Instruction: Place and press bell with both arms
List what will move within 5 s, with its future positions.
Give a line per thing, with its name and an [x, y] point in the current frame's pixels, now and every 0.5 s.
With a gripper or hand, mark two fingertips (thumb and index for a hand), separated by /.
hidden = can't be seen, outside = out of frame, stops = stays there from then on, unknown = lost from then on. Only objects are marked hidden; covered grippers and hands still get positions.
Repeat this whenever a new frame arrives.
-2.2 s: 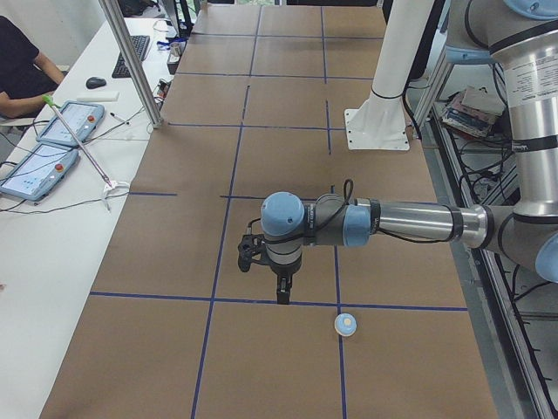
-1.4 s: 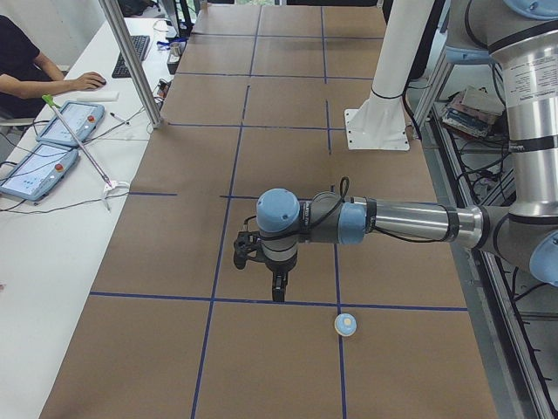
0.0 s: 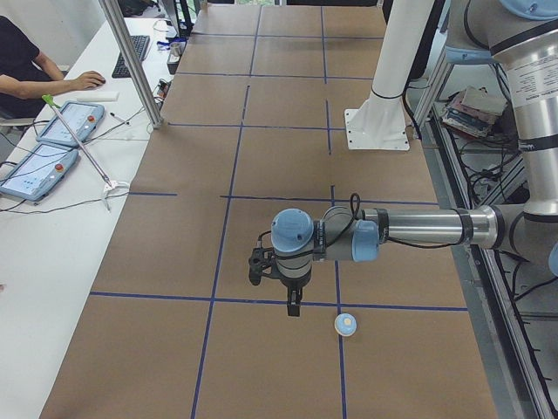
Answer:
small blue and white bell: [345, 325] [345, 325] [345, 325] [345, 325] [345, 325] [345, 325] [342, 316] [336, 296] hidden hidden hidden
human hand on the left: [95, 78]/[106, 80] [95, 78]/[105, 80] [95, 78]/[105, 79] [95, 78]/[105, 79] [95, 78]/[105, 80] [95, 78]/[105, 80] [85, 79]/[95, 81] [64, 83]/[71, 82] outside outside outside
human hand on the right: outside [119, 57]/[127, 52] [120, 56]/[129, 52] [122, 55]/[132, 50] [125, 54]/[138, 46] [124, 54]/[135, 48] [106, 61]/[114, 59] [69, 76]/[73, 80] outside outside outside
robot's left gripper: [295, 310]/[298, 278] [304, 318]/[308, 289] [319, 327]/[324, 299] [334, 334]/[339, 306] [342, 340]/[347, 313] [344, 341]/[349, 314] [345, 338]/[350, 311] [342, 323]/[346, 304] [309, 248]/[313, 231] [286, 176]/[288, 161] [271, 136]/[271, 124]

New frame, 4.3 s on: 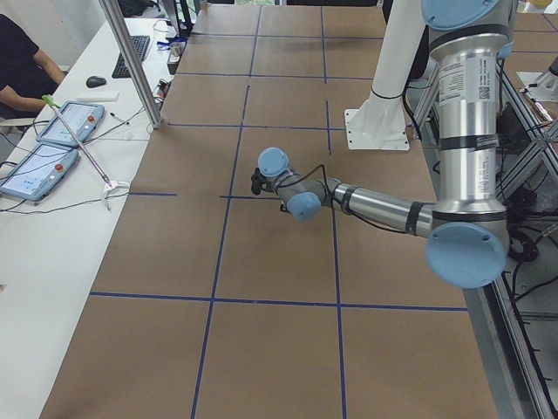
robot's left gripper: [291, 205]/[294, 189] [278, 147]/[278, 134] [267, 127]/[266, 116] [269, 128]/[268, 119] [265, 129]/[263, 118] [261, 128]/[259, 114] [263, 130]/[261, 113] [267, 142]/[265, 123] [272, 168]/[271, 148] [275, 176]/[274, 157] [276, 177]/[276, 157]
robot's right gripper: [298, 6]/[295, 0] [297, 6]/[294, 0] [297, 8]/[294, 2] [297, 8]/[293, 2] [297, 8]/[293, 2] [295, 8]/[291, 2] [279, 17]/[277, 12] [266, 40]/[267, 35] [274, 79]/[275, 72] [265, 106]/[265, 106] [261, 114]/[261, 114]

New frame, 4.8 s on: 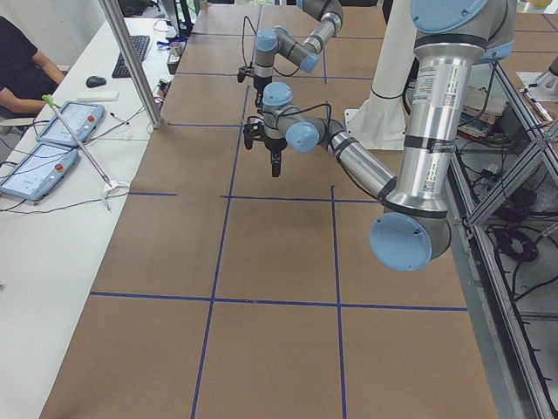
robot's left gripper: [276, 177]/[275, 157] [277, 177]/[277, 157] [278, 177]/[277, 158] [279, 178]/[279, 158] [280, 180]/[279, 160] [277, 193]/[280, 173] [272, 217]/[278, 196] [273, 258]/[283, 232] [287, 288]/[297, 259] stops
robot's right gripper: [261, 113]/[261, 113] [261, 116]/[261, 116] [264, 118]/[264, 118] [263, 117]/[263, 117] [259, 93]/[259, 93] [265, 54]/[266, 53] [275, 20]/[275, 16] [286, 5]/outside outside outside outside

